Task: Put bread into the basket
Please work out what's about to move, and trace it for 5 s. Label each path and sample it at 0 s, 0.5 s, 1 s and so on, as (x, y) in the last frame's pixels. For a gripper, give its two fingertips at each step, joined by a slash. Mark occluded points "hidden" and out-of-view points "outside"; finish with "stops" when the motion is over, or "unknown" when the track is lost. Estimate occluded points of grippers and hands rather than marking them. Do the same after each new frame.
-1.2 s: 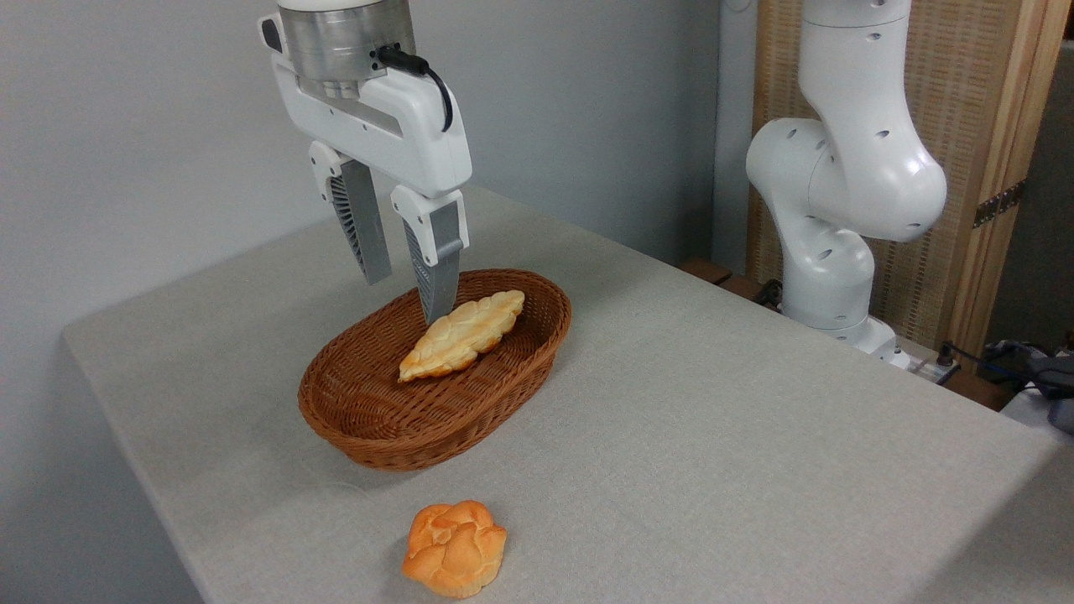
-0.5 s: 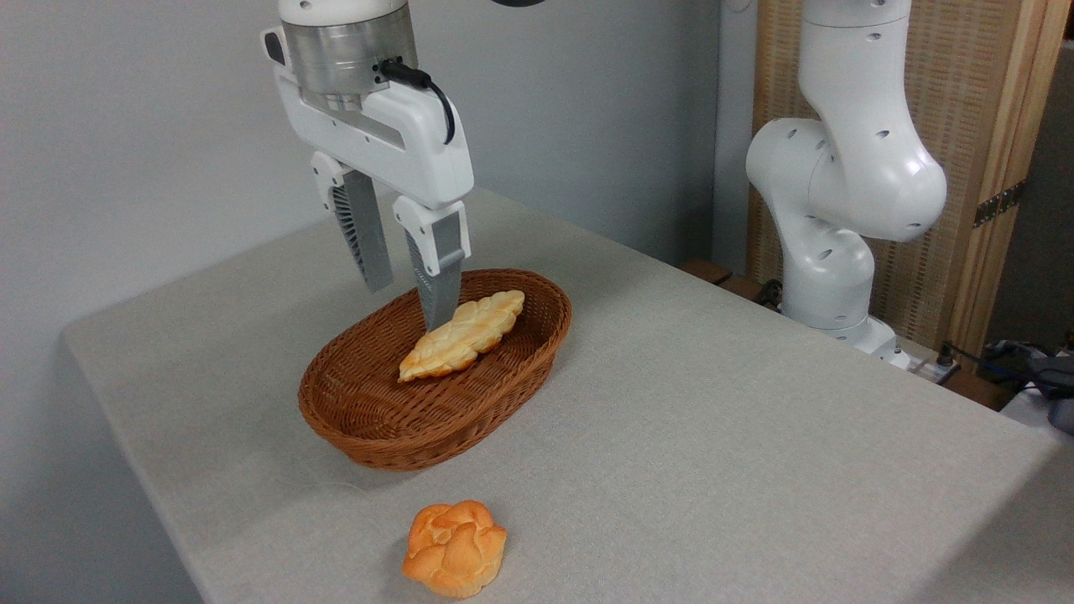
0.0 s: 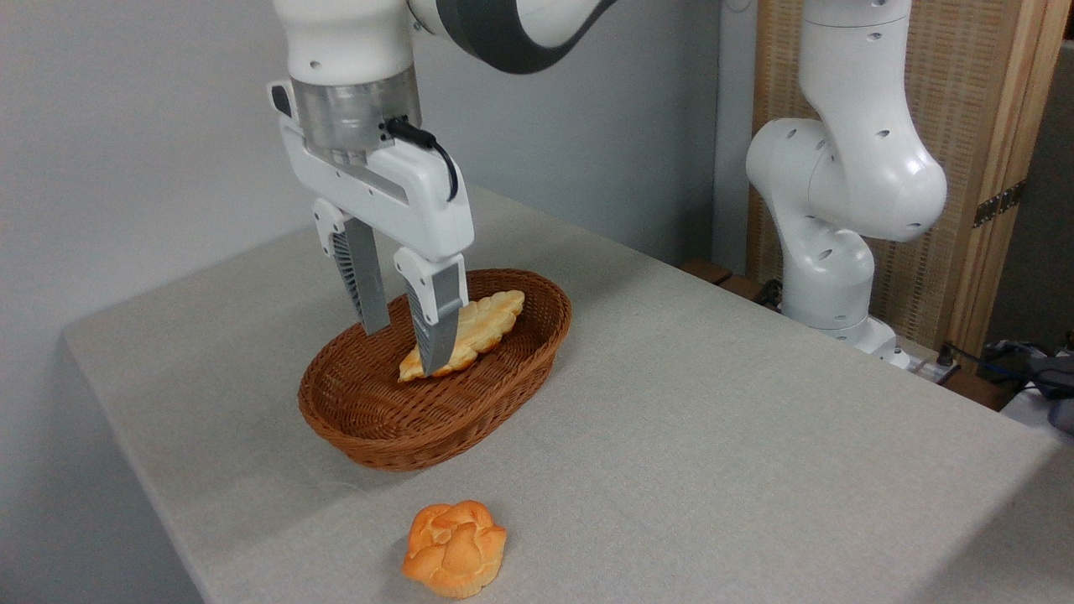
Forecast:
round orange bread roll: (455, 547) (455, 547) (455, 547) (454, 548) (452, 549) (448, 547) (440, 483) (429, 315) (409, 339) (386, 380) (371, 376)
white gripper with gray fingers: (373, 334)/(428, 376) (392, 418)/(462, 461) (394, 513)/(467, 560) (406, 540)/(477, 586) (415, 546)/(478, 590) (418, 544)/(464, 582) (415, 478)/(449, 509) (406, 310)/(435, 339) (387, 304)/(415, 333) (373, 325)/(403, 356) (368, 309)/(407, 344)

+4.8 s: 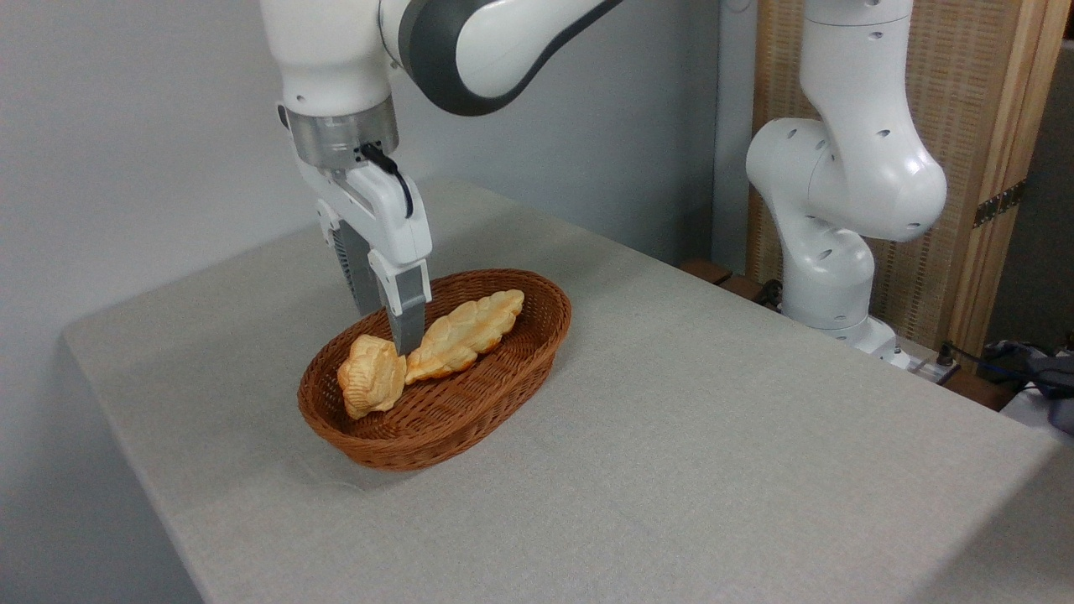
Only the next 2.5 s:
white gripper with gray fingers: (371, 325)/(403, 357) (364, 284)/(414, 324) (367, 253)/(418, 291) (370, 242)/(423, 280) (374, 252)/(428, 291) (374, 255)/(428, 292)

